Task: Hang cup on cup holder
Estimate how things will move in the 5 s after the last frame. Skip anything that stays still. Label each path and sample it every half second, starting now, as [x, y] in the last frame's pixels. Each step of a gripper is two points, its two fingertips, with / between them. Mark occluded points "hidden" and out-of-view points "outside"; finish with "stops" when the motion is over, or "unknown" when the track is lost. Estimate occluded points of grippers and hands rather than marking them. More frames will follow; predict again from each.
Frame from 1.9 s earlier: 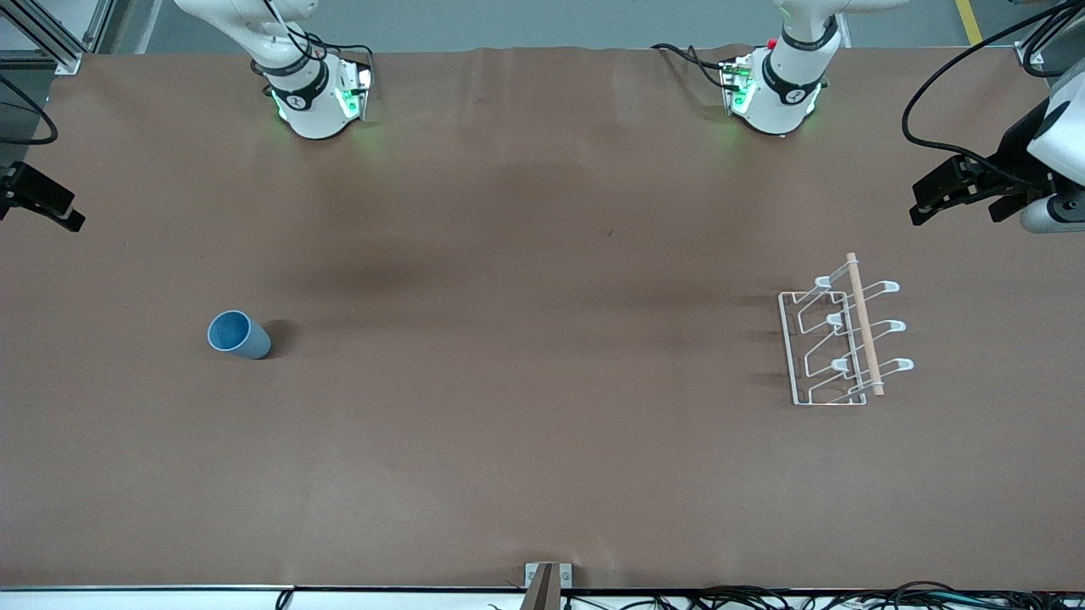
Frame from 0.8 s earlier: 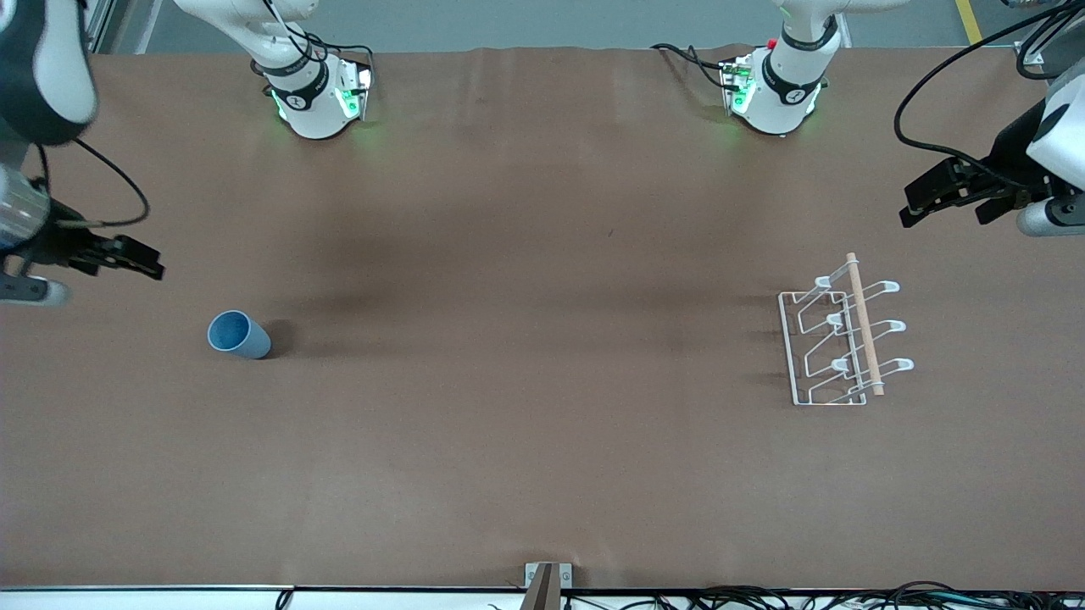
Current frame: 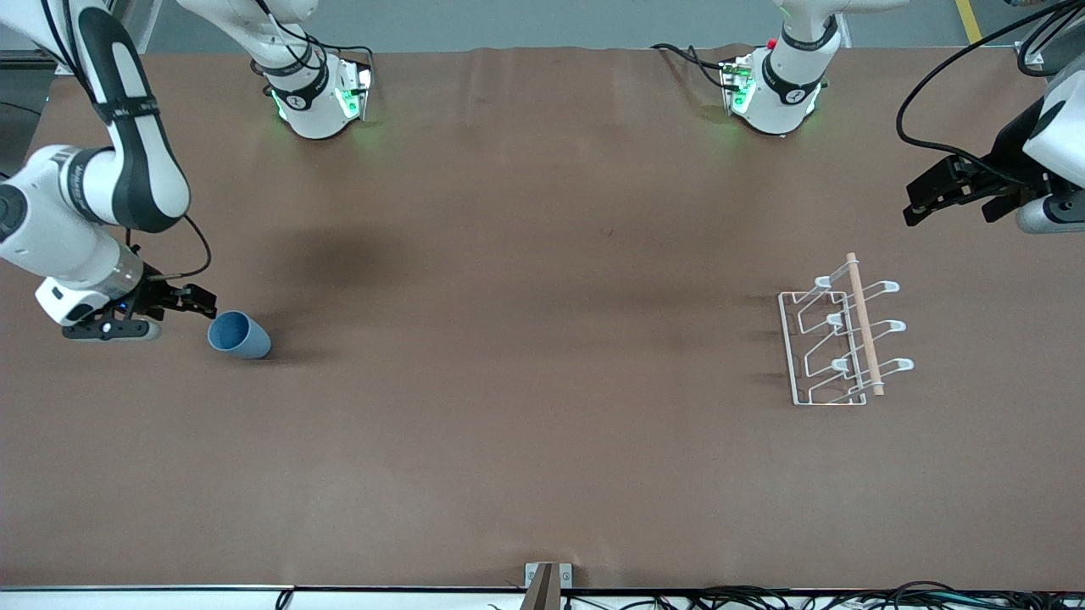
blue cup: [239, 336] [239, 336] [239, 336] [239, 336] [239, 336] [242, 336] [237, 330] [275, 298] [336, 250] [394, 214] [441, 204]
robot's left gripper: [910, 220]/[983, 216] [903, 220]/[975, 216] [915, 223]/[987, 218] [916, 223]/[988, 219] [916, 222]/[988, 219] [916, 222]/[989, 219] [917, 223]/[990, 219] [919, 223]/[992, 219] [918, 218]/[994, 222] [903, 193]/[967, 240] [856, 169]/[893, 232]
robot's right gripper: [161, 314]/[209, 312] [179, 328]/[225, 326] [196, 333]/[236, 331] [207, 332]/[237, 331] [207, 334]/[232, 333] [213, 336]/[227, 335] [211, 334]/[213, 333] [246, 300]/[248, 300] [321, 260]/[322, 259] [385, 231]/[385, 230] [441, 216]/[441, 214]

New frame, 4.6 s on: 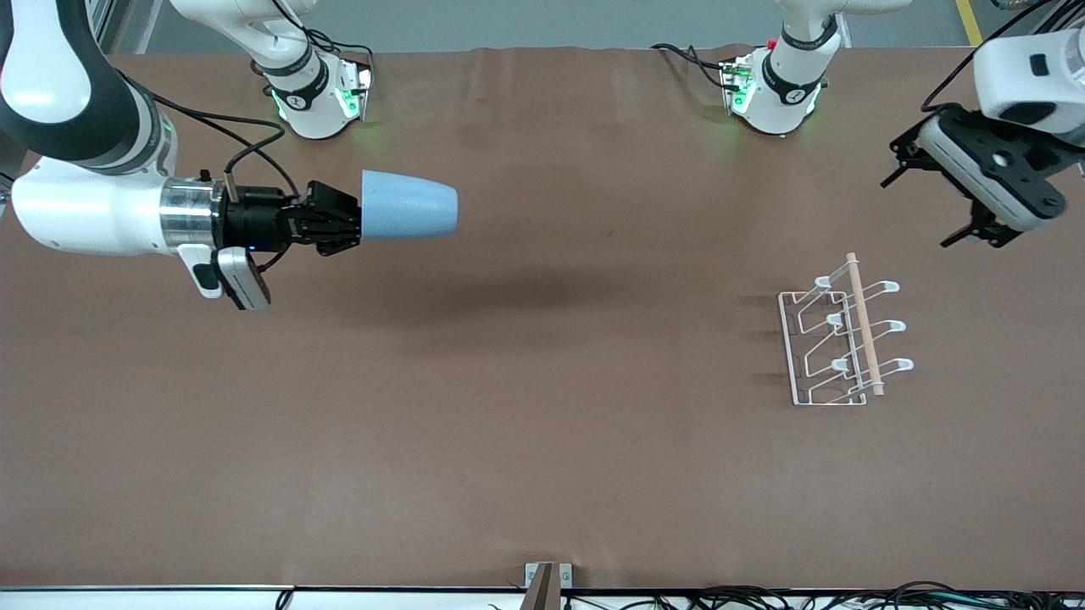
blue cup: [409, 205] [452, 203] [495, 201] [531, 205] [532, 205] [532, 205] [532, 206] [533, 205] [540, 202] stops
robot's left gripper: [888, 187]/[945, 241] [831, 158]/[863, 222] [726, 113]/[738, 176] [624, 107]/[631, 164] [588, 130]/[592, 185] [594, 145]/[601, 201] [585, 168]/[591, 223] [578, 169]/[583, 224] [571, 180]/[577, 233] [562, 176]/[567, 229] [556, 186]/[561, 239]
robot's right gripper: [395, 226]/[395, 224] [459, 214]/[459, 211] [502, 215]/[502, 213] [526, 222]/[525, 220] [526, 223]/[525, 221] [526, 223]/[525, 221] [526, 223]/[525, 221] [524, 224]/[523, 222] [533, 217]/[532, 215] stops

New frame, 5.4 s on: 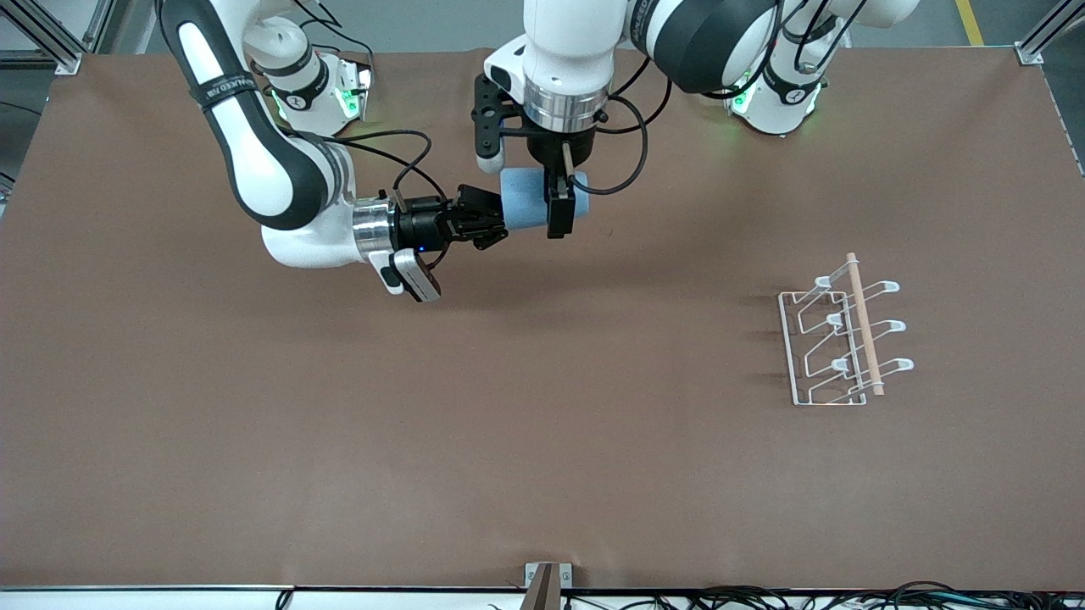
blue cup: [544, 197] [544, 197] [544, 197] [544, 197] [559, 198] [621, 213] [711, 238] [780, 279] [815, 311] [839, 336] [861, 359]
robot's left gripper: [548, 184]/[554, 236] [544, 185]/[550, 235] [544, 191]/[549, 232] [545, 190]/[550, 231] [548, 192]/[554, 233] [625, 186]/[638, 230] [726, 218]/[741, 262] [786, 260]/[801, 302] [842, 311]/[854, 354] [875, 338]/[882, 382] [880, 343]/[883, 386]
robot's right gripper: [536, 213]/[536, 212] [536, 213]/[536, 211] [535, 214]/[535, 212] [537, 214]/[535, 208] [530, 226]/[522, 193] [491, 226]/[485, 188] [323, 240]/[346, 213] [175, 260]/[223, 247] [38, 263]/[113, 258] [52, 242]/[118, 255] [57, 237]/[122, 251]

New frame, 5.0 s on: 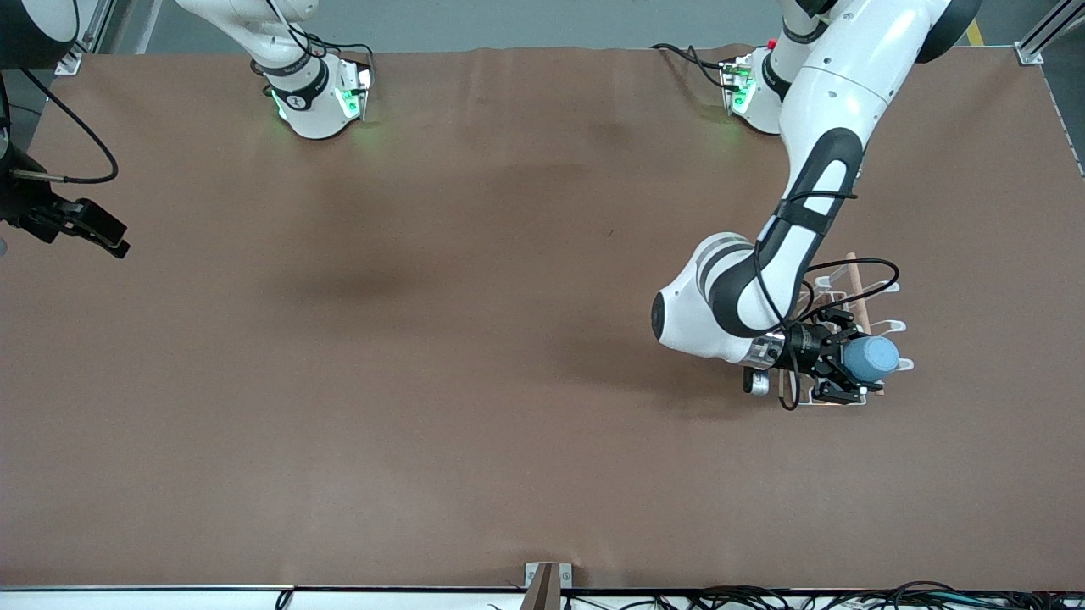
blue cup: [861, 359] [856, 356] [849, 358] [843, 362] [829, 367] [815, 371] stops
robot's left gripper: [879, 343]/[883, 386] [874, 340]/[877, 381] [867, 341]/[870, 382] [864, 344]/[868, 384] [862, 337]/[869, 385] [861, 328]/[877, 378] [860, 332]/[900, 378] [865, 319]/[936, 345] [924, 286]/[1005, 297] [950, 237]/[1033, 243] [938, 200]/[1016, 201]
robot's right gripper: [57, 237]/[122, 251] [54, 236]/[118, 251] [53, 236]/[117, 251] [53, 236]/[117, 251] [42, 226]/[107, 241] [30, 213]/[96, 229] [29, 216]/[96, 231] [28, 222]/[94, 238] [31, 225]/[97, 240] [28, 224]/[94, 240] [38, 226]/[105, 240]

